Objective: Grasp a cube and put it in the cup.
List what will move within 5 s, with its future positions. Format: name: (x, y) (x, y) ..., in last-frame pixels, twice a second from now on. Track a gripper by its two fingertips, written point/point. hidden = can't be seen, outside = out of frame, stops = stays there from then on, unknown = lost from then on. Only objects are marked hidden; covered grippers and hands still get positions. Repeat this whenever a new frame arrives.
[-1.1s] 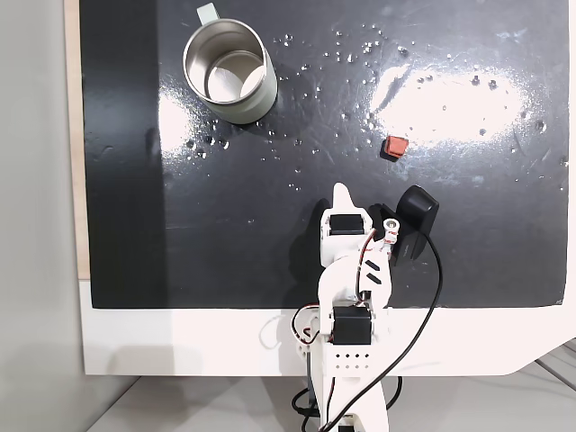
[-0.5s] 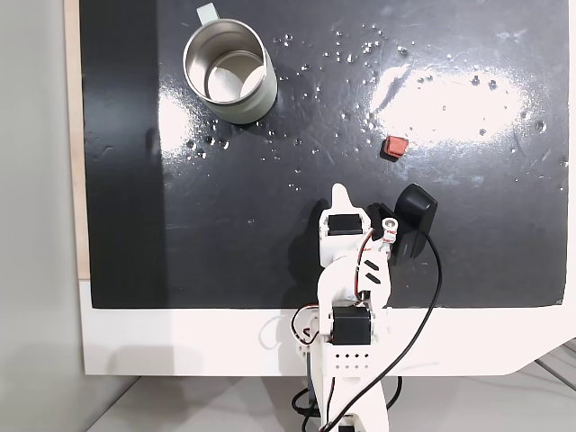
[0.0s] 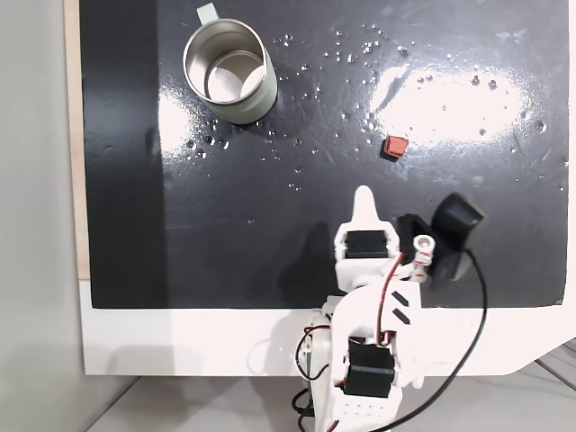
gripper: (369, 190)/(369, 190) (384, 169)/(384, 169) (389, 155)/(389, 155) (395, 163)/(406, 138) (393, 163)/(409, 125) (393, 166)/(407, 130) (396, 162)/(408, 129) (395, 164)/(398, 154) (397, 160)/(399, 154) (411, 139)/(414, 132) (391, 109)/(394, 101)

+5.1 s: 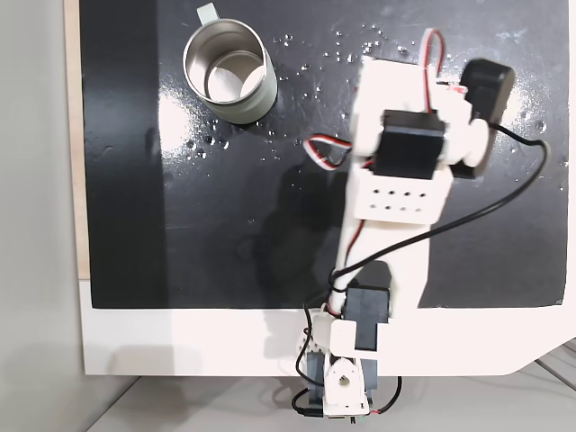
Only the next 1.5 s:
gripper: (374, 98)/(376, 90) (275, 76)/(275, 68) (253, 81)/(251, 73) (246, 75)/(243, 58)

